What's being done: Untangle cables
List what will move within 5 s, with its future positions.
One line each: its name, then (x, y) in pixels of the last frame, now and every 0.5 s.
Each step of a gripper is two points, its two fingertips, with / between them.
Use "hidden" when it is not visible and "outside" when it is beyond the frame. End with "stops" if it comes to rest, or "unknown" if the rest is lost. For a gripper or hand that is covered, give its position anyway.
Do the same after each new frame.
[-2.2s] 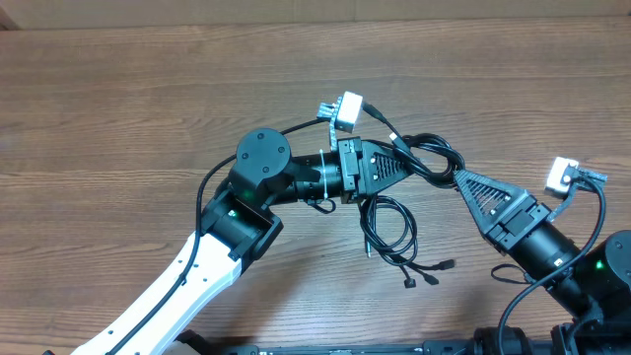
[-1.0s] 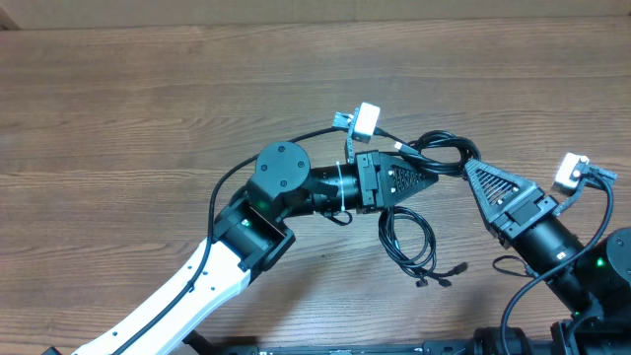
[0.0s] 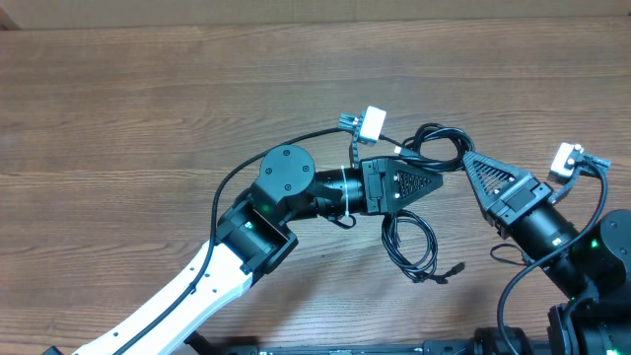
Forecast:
thick black coiled cable: (435, 148) (424, 140) (419, 137) (408, 136) (413, 139) (419, 144) (428, 152) (424, 153) (419, 150) (423, 159) (425, 166)
thin black multi-plug cable: (413, 246) (395, 227) (387, 223) (371, 221) (372, 225) (379, 233) (387, 244) (391, 245) (392, 242) (394, 251) (394, 256)
robot's left gripper: (441, 181)/(441, 181) (422, 163)/(422, 162) (414, 157)/(414, 157) (404, 160)/(404, 160) (410, 168)/(410, 168) (419, 179)/(419, 179) (437, 204)/(437, 205) (439, 207)/(439, 208) (433, 198)/(433, 199) (442, 217)/(442, 217) (442, 229)/(442, 229)
robot's right gripper: (464, 158)/(464, 158) (451, 187)/(451, 187) (439, 186)/(451, 192) (438, 175)/(452, 183) (441, 172)/(455, 181) (442, 171)/(455, 181) (442, 158)/(455, 170) (437, 154)/(449, 165) (428, 165)/(436, 168) (427, 147)/(436, 153) (423, 139)/(432, 147)

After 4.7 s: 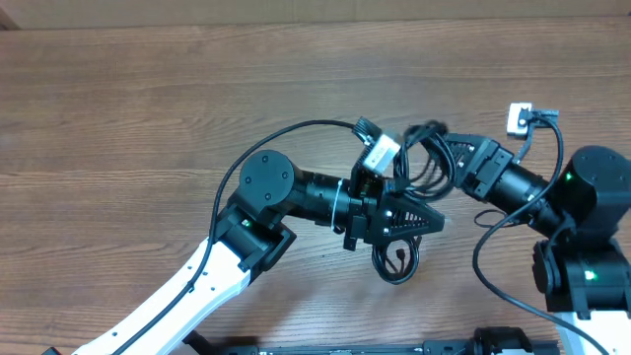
thick black coiled cable: (425, 163) (425, 168) (413, 172) (401, 177) (401, 188) (400, 199) (400, 210) (406, 217) (418, 216) (427, 216) (427, 207)
thin black multi-plug cable: (395, 254) (392, 257) (377, 248) (362, 240) (368, 232) (375, 225) (381, 220) (386, 228) (397, 240) stops
robot's left gripper: (443, 225)/(443, 226) (441, 230)/(441, 230) (423, 225)/(423, 225) (405, 231)/(405, 231) (400, 240)/(400, 241) (398, 244)/(398, 245) (401, 258)/(401, 258) (405, 264)/(405, 264) (419, 278)/(419, 278) (424, 270)/(423, 270) (419, 270)/(419, 271)
robot's right gripper: (423, 138)/(433, 147) (422, 143)/(431, 150) (447, 166)/(467, 188) (447, 173)/(469, 187) (435, 191)/(455, 182) (425, 208)/(440, 187) (425, 211)/(439, 186) (423, 218)/(434, 191) (433, 192)/(450, 176) (477, 186)/(505, 202) (492, 209)/(522, 232)

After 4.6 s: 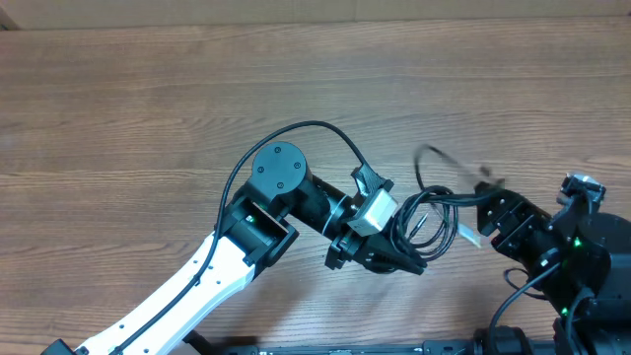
thick black coiled cable: (429, 217) (427, 204) (425, 191) (434, 194) (433, 202) (405, 189) (375, 210) (359, 243) (369, 259) (386, 250) (393, 248)
thin black multi-plug cable: (399, 245) (396, 242) (392, 240) (397, 250) (393, 257) (364, 251) (355, 242) (354, 252) (362, 270) (379, 261) (388, 261)
robot's left gripper: (423, 271)/(423, 271) (417, 266)/(417, 267) (426, 245)/(426, 245) (446, 249)/(445, 250) (442, 263)/(442, 263) (411, 248)/(411, 248) (346, 241)/(346, 241) (336, 252)/(336, 252) (355, 243)/(355, 244) (376, 231)/(376, 231) (384, 233)/(384, 233)
robot's right gripper: (481, 188)/(510, 206) (492, 210)/(523, 233) (452, 209)/(483, 221) (448, 181)/(482, 188) (468, 192)/(506, 213) (458, 190)/(495, 210) (439, 189)/(475, 195) (411, 216)/(438, 196) (403, 254)/(409, 211) (404, 257)/(408, 214) (407, 231)/(410, 221)

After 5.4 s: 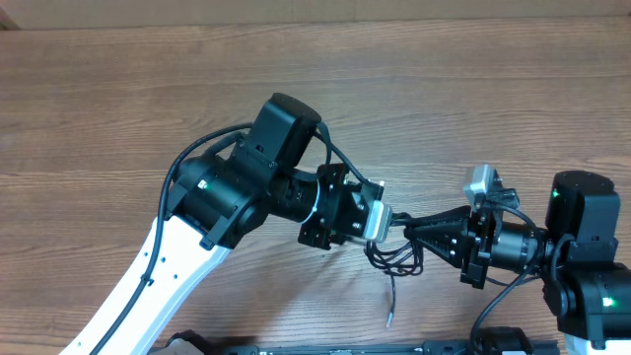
thick black coiled cable: (395, 246) (402, 212) (403, 191) (400, 192) (395, 194) (389, 197) (392, 200) (391, 197) (388, 185) (385, 169) (376, 136)
thin black multi-plug cable: (392, 259) (402, 237) (405, 223) (401, 223) (395, 224) (385, 226) (394, 230) (394, 229) (387, 219) (375, 204) (376, 169)
robot's left gripper: (387, 220)/(384, 232) (358, 176)/(389, 223) (377, 171)/(415, 203) (379, 175)/(411, 200) (396, 185)/(396, 185) (390, 188)/(390, 188) (397, 191)/(397, 192) (394, 190)/(394, 190) (371, 167)/(371, 167) (371, 137)/(372, 137) (372, 123)/(372, 123)
robot's right gripper: (409, 227)/(409, 227) (427, 187)/(427, 187) (426, 180)/(426, 180) (421, 178)/(422, 178) (413, 191)/(421, 178) (413, 193)/(423, 179) (415, 192)/(420, 184) (418, 188)/(418, 188) (410, 207)/(410, 206) (409, 220)/(409, 220) (414, 229)/(426, 217)

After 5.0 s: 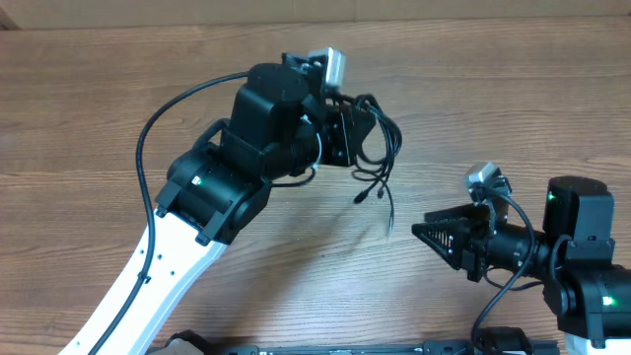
thick black coiled cable: (376, 136) (380, 182) (412, 187) (437, 186) (446, 182) (460, 180) (453, 184) (440, 181) stops
thin black multi-plug cable: (376, 169) (366, 213) (401, 208) (424, 205) (434, 206) (451, 196) (440, 195) (426, 198) (428, 201) stops
robot's left gripper: (372, 123)/(372, 123) (386, 169)/(386, 169) (425, 193)/(425, 193) (443, 203)/(443, 203) (439, 212)/(439, 212) (419, 208)/(419, 208) (407, 215)/(407, 216) (391, 175)/(408, 193) (409, 178)/(422, 185) (437, 198)/(447, 205) (432, 194)/(444, 201)
robot's right gripper: (414, 229)/(426, 217) (413, 203)/(447, 187) (416, 196)/(453, 187) (430, 174)/(472, 183) (444, 178)/(490, 197) (461, 184)/(487, 195) (474, 190)/(474, 190) (446, 174)/(446, 174) (449, 169)/(449, 169) stops

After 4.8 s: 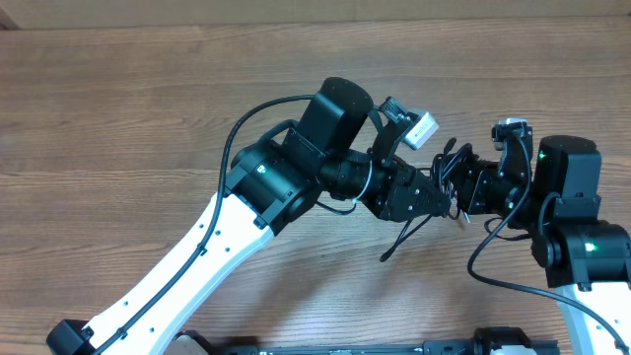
thick black coiled cable: (446, 183) (442, 183) (424, 187) (403, 193) (396, 201) (394, 210) (392, 216) (393, 211) (397, 194) (404, 180) (422, 151)
thin black multi-plug cable: (432, 204) (428, 203) (412, 206) (393, 209) (390, 218) (391, 227) (390, 235) (386, 233) (388, 218) (388, 212) (411, 187)
robot's left gripper: (437, 196)/(447, 203) (430, 191)/(442, 198) (435, 192)/(436, 192) (405, 205)/(405, 205) (392, 205)/(393, 205) (395, 210)/(395, 210) (386, 211)/(386, 212) (391, 197)/(391, 197) (403, 192)/(403, 193) (416, 164)/(416, 164) (428, 128)/(428, 129)
robot's right gripper: (449, 169)/(450, 169) (447, 169)/(448, 169) (447, 171)/(451, 171) (430, 183)/(469, 182) (419, 206)/(445, 191) (411, 217)/(433, 193) (417, 210)/(431, 193) (411, 223)/(425, 201) (417, 215)/(418, 214) (418, 217)/(418, 217) (419, 222)/(419, 222)

